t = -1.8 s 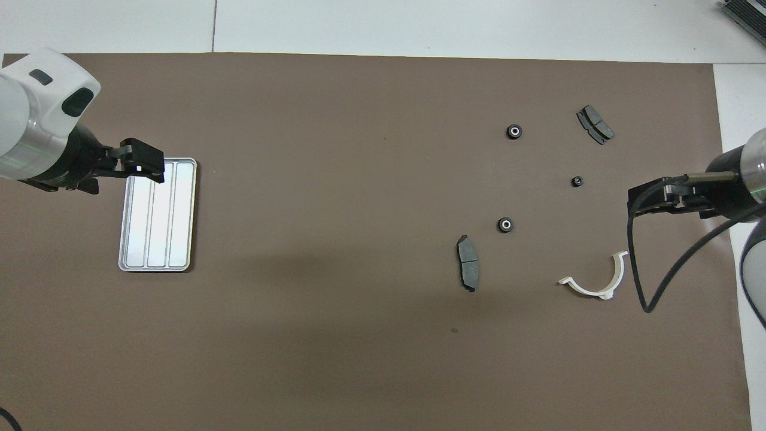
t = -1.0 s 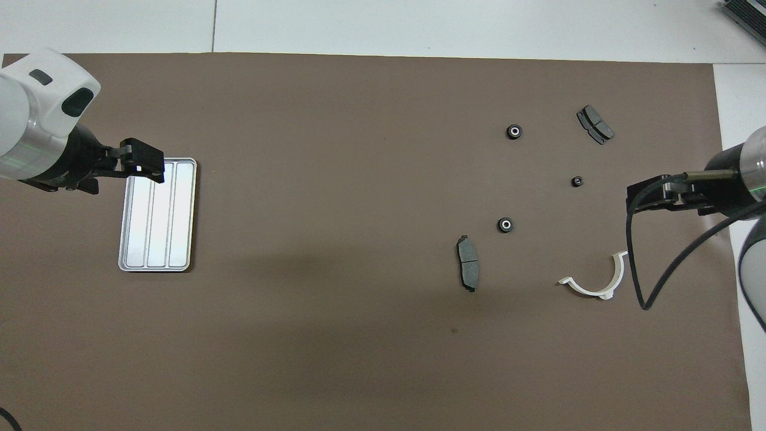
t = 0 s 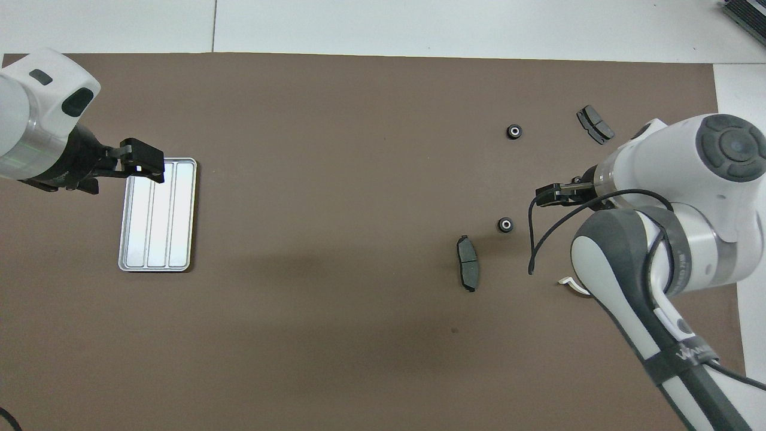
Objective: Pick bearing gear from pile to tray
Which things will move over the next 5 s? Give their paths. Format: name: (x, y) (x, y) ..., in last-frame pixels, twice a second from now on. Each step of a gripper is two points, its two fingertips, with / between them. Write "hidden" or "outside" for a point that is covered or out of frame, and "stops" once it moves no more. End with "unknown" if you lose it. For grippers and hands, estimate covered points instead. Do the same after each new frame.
black bearing gear: (505, 225) (505, 225) (505, 225) (505, 225) (505, 220) (498, 212) hidden hidden hidden hidden (314, 245)
robot's right gripper: (593, 199)/(544, 201) (551, 204)/(508, 208) (529, 212)/(495, 215) (519, 220)/(492, 223) (512, 221)/(498, 222) (506, 207)/(491, 206) (448, 210)/(433, 207) (361, 215)/(346, 211) (327, 225)/(312, 222) (322, 242)/(306, 241) (350, 225)/(307, 218)

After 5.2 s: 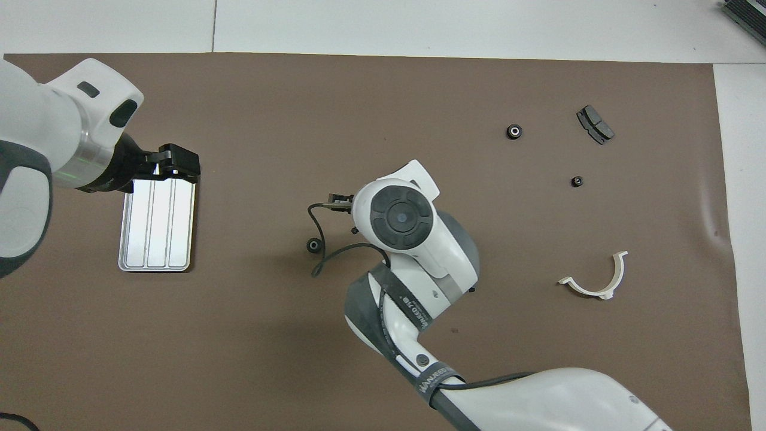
black bearing gear: (314, 245) (314, 245) (314, 245) hidden hidden hidden (266, 217) (169, 195) (130, 219) (131, 230) (153, 225)
robot's left gripper: (191, 175)/(132, 185) (297, 193)/(245, 199) (335, 228)/(291, 230) (336, 240)/(295, 241) (329, 247)/(299, 247) (321, 247)/(305, 247) (280, 204)/(264, 206) (172, 187)/(156, 188) (147, 221)/(132, 222) (148, 229)/(132, 229) (153, 226)/(128, 226)
robot's right gripper: (392, 208)/(348, 202) (500, 192)/(455, 189) (582, 180)/(538, 182) (599, 179)/(558, 179) (593, 183)/(562, 182) (587, 180)/(564, 179) (580, 179)/(570, 178) (523, 178)/(513, 177) (413, 208)/(403, 207) (331, 223)/(321, 221) (329, 226)/(308, 224)

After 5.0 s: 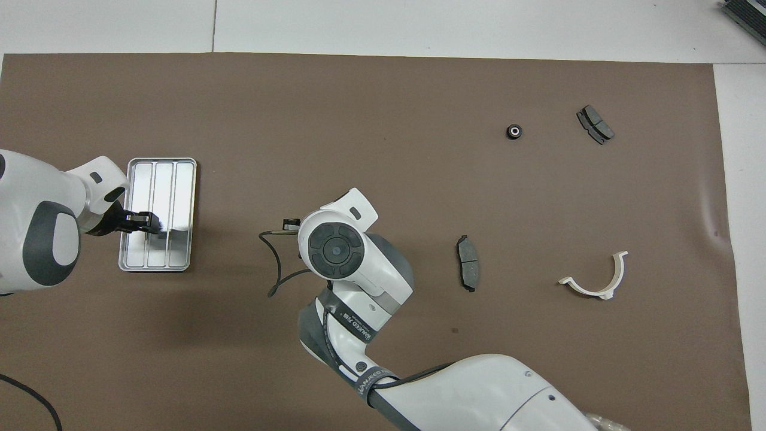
small black bearing gear: hidden (317, 225) (317, 225) (317, 225) hidden hidden hidden (242, 190) (164, 190) (149, 199) (149, 204)
robot's left gripper: (153, 226)/(128, 226) (161, 218)/(133, 217) (259, 208)/(232, 208) (322, 215)/(298, 214) (330, 223)/(309, 221) (325, 230)/(315, 229) (317, 220)/(308, 220) (242, 183)/(232, 184) (170, 188)/(161, 189) (170, 194)/(147, 195) (189, 182)/(160, 183)
robot's right gripper: (328, 225)/(308, 224) (359, 207)/(316, 200) (461, 136)/(418, 130) (507, 124)/(466, 123) (535, 129)/(495, 131) (532, 125)/(502, 127) (529, 126)/(501, 128) (519, 128)/(505, 129) (497, 124)/(482, 124) (423, 169)/(406, 168) (359, 219)/(342, 217)

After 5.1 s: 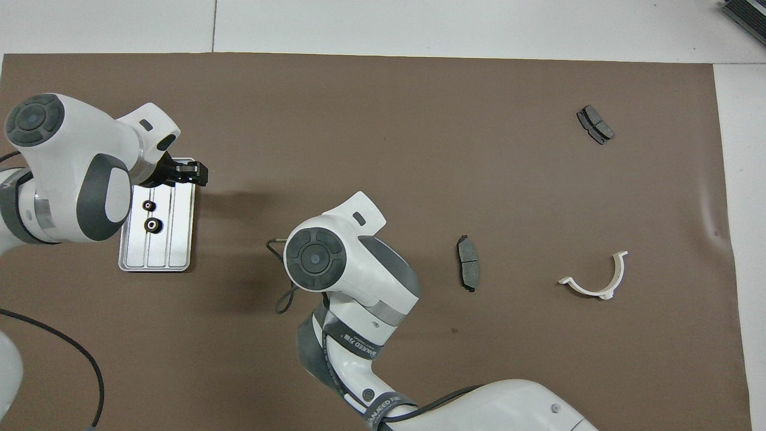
black bearing gear: hidden hidden (324, 249) (324, 249) (324, 249) (324, 249) (324, 249) (324, 249) (310, 234) (249, 195) (183, 196)
robot's left gripper: (200, 179)/(171, 180) (240, 171)/(212, 173) (253, 168)/(225, 170) (314, 188)/(287, 190) (331, 218)/(306, 219) (333, 231)/(310, 232) (335, 239)/(313, 240) (332, 243)/(316, 244) (327, 236)/(312, 237) (257, 185)/(242, 189) (174, 184)/(158, 187)
robot's right gripper: (348, 232)/(331, 231) (334, 243)/(318, 242) (357, 233)/(318, 229) (459, 208)/(412, 199) (559, 204)/(508, 192) (657, 187)/(596, 180) (702, 172)/(635, 168) (703, 194)/(635, 189) (691, 201)/(625, 197) stops

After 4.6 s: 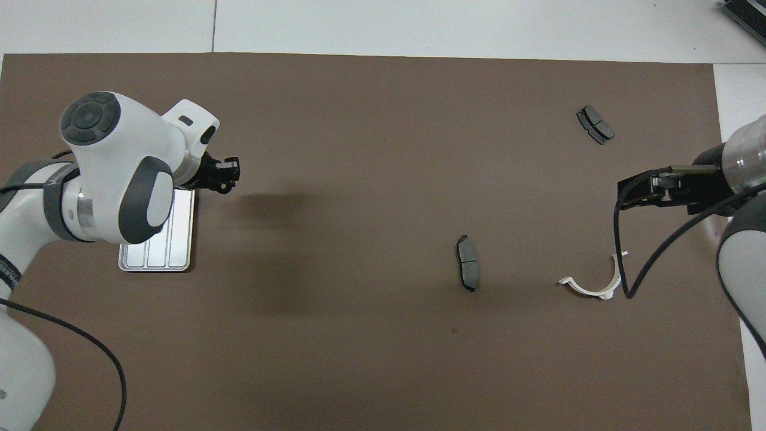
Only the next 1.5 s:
black bearing gear: (224, 187) (169, 199) (164, 205) (165, 206)
robot's left gripper: (232, 180)/(217, 183) (166, 192)/(151, 193) (177, 191)/(143, 193) (147, 164)/(107, 166)

